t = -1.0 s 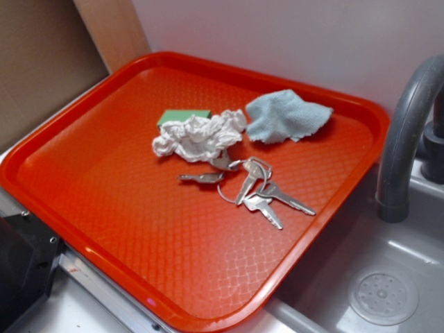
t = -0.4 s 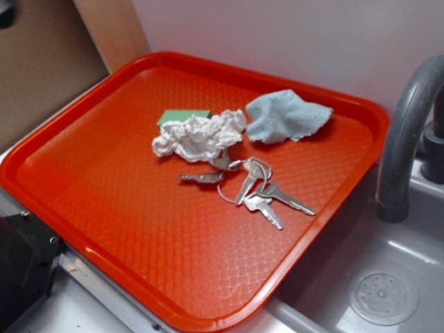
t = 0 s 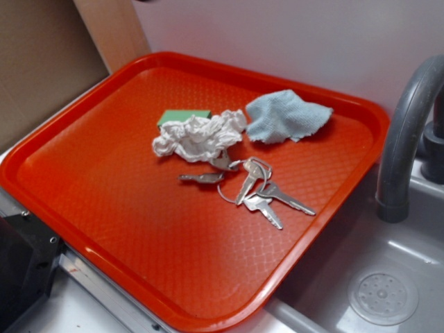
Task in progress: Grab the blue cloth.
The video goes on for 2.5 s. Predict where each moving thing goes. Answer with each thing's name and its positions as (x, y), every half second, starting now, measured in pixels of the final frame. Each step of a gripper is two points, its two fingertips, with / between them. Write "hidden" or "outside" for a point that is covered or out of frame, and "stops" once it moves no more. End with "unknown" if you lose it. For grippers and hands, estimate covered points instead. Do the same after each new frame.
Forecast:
light blue cloth: (287, 117) (287, 117) (287, 117) (287, 118) (288, 116) (228, 77)
black robot gripper: outside (157, 51)/(220, 83) (157, 52)/(220, 83) (230, 116)/(275, 142) (262, 129)/(287, 145) (217, 86)/(229, 95)

